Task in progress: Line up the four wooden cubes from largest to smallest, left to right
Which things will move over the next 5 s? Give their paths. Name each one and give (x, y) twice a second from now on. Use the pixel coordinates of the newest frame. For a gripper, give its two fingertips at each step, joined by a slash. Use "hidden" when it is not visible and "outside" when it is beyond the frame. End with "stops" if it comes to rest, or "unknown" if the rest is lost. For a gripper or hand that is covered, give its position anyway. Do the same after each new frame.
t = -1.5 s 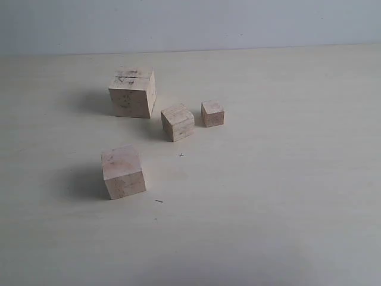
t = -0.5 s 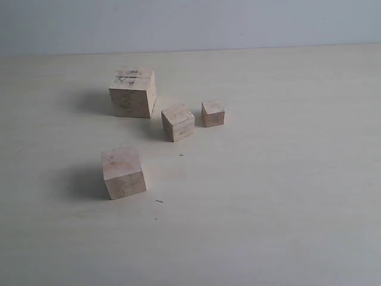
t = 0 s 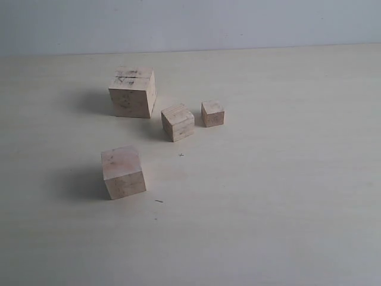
largest wooden cube: (133, 92) (133, 92) (133, 92) (133, 92) (133, 92) (133, 92) (133, 92) (131, 92) (132, 90) (125, 91) (112, 97)
robot's right gripper: outside (277, 75)/(277, 76) (182, 51)/(204, 38) (163, 56)/(189, 35) (141, 80)/(160, 52) (138, 87)/(157, 60) (136, 88)/(155, 63) (129, 94)/(147, 68) (134, 89)/(153, 63) (128, 100)/(145, 76) (113, 107)/(128, 85)

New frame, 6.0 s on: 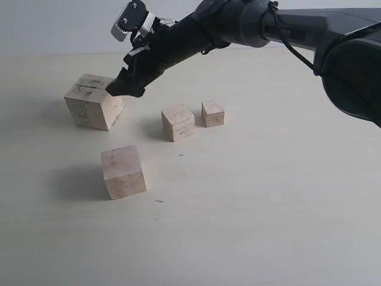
largest wooden cube: (95, 102) (95, 102) (95, 102) (95, 102) (95, 102) (96, 102) (95, 103) (84, 119) (75, 138) (89, 135) (93, 142)
second-largest pinkish wooden cube: (123, 172) (123, 172) (123, 172) (123, 172) (123, 172) (123, 172) (123, 172) (123, 172) (123, 172) (123, 172) (125, 181)
robot's right gripper: (111, 91)/(127, 64) (90, 82)/(110, 52) (90, 97)/(112, 71) (88, 101)/(110, 75) (89, 103)/(112, 74) (92, 102)/(115, 73) (97, 112)/(117, 86) (97, 120)/(112, 91) (68, 154)/(80, 120) (86, 152)/(103, 123) (111, 161)/(120, 131)

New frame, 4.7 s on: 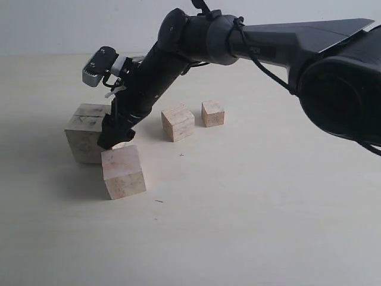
largest wooden cube: (94, 133) (92, 148) (94, 144) (95, 141) stops
second-largest pinkish wooden cube: (123, 172) (127, 187) (127, 187) (127, 187) (127, 187) (127, 187) (127, 187) (127, 187) (128, 188) (132, 180) (140, 155)
robot's right gripper: (104, 146)/(119, 118) (105, 160)/(115, 129) (106, 154)/(115, 121) (106, 153)/(115, 120) (93, 139)/(108, 101) (106, 123)/(118, 98) (140, 184)/(139, 151) (129, 189)/(125, 149) (129, 197)/(124, 158) (133, 202)/(129, 171) (156, 173)/(158, 145)

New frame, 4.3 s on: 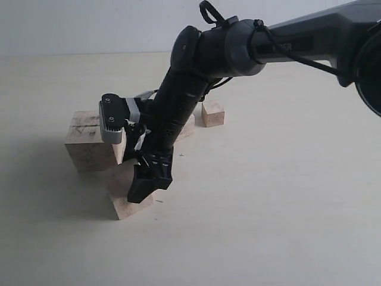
second-largest pinkish wooden cube: (129, 189) (137, 165) (145, 140) (143, 142) (138, 142) (136, 142) stops
robot's right gripper: (132, 203)/(127, 168) (148, 191)/(148, 162) (151, 147)/(154, 120) (143, 153)/(147, 128) (136, 149)/(143, 124) (136, 151)/(143, 127) (134, 149)/(141, 125) (134, 151)/(142, 126) (134, 145)/(143, 119) (161, 134)/(165, 126) (162, 146)/(165, 139)

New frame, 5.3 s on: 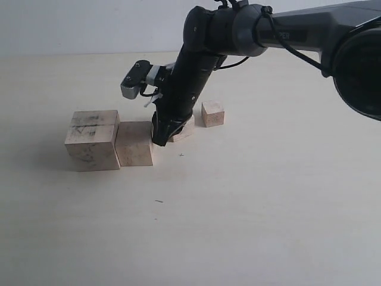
second-smallest wooden cube: (178, 122) (178, 122) (178, 122) (178, 122) (181, 129) (181, 140) (171, 144) (165, 141) stops
robot's right gripper: (158, 144)/(161, 137) (164, 132)/(168, 126) (170, 99)/(180, 90) (166, 117)/(191, 98) (172, 130)/(191, 116) (178, 151)/(187, 131) (177, 154)/(175, 131) (168, 153)/(165, 130) (163, 154)/(163, 125) (164, 146)/(168, 117) (183, 129)/(187, 118)

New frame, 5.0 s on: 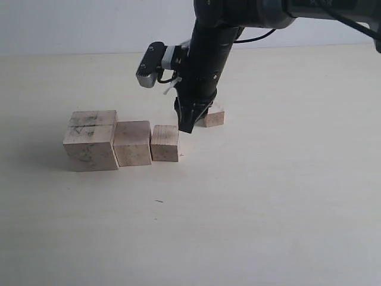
smallest wooden cube: (213, 113) (213, 113) (213, 113) (213, 113) (213, 113) (213, 113) (209, 119) (204, 128) (197, 138) (186, 145) (184, 145)
robot's right gripper: (183, 129)/(187, 118) (194, 142)/(196, 135) (181, 142)/(184, 135) (185, 128)/(189, 121) (206, 94)/(233, 86) (198, 107)/(226, 101) (204, 118)/(223, 113) (198, 135)/(203, 122) (196, 150)/(192, 134) (184, 157)/(181, 140) (183, 155)/(182, 139)

